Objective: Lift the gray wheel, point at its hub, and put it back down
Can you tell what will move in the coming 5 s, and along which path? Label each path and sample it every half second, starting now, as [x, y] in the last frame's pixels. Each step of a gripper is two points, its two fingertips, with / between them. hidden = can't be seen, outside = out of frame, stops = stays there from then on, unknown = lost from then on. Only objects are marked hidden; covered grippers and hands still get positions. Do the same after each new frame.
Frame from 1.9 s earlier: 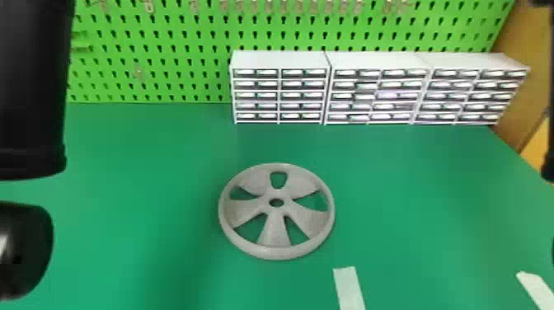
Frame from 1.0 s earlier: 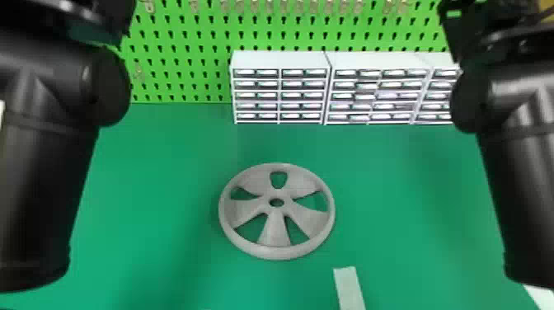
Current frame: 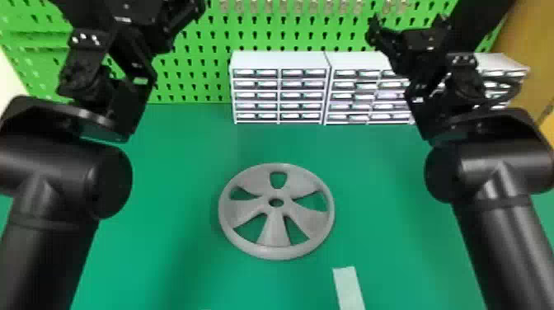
robot's left gripper: outside [134, 15]/[199, 29] [145, 60]/[202, 71] [158, 95]/[209, 103] [159, 104]/[208, 113] [159, 96]/[209, 106] [157, 94]/[207, 103] [158, 90]/[208, 99] stops
robot's right gripper: [378, 12]/[436, 12] [361, 54]/[414, 53] [351, 93]/[401, 90] [353, 110]/[402, 106] [352, 115]/[401, 111] [351, 112]/[399, 108] [356, 114]/[404, 112] [352, 110]/[400, 107] [352, 113]/[400, 110] [354, 112]/[402, 110] [350, 112]/[397, 109]

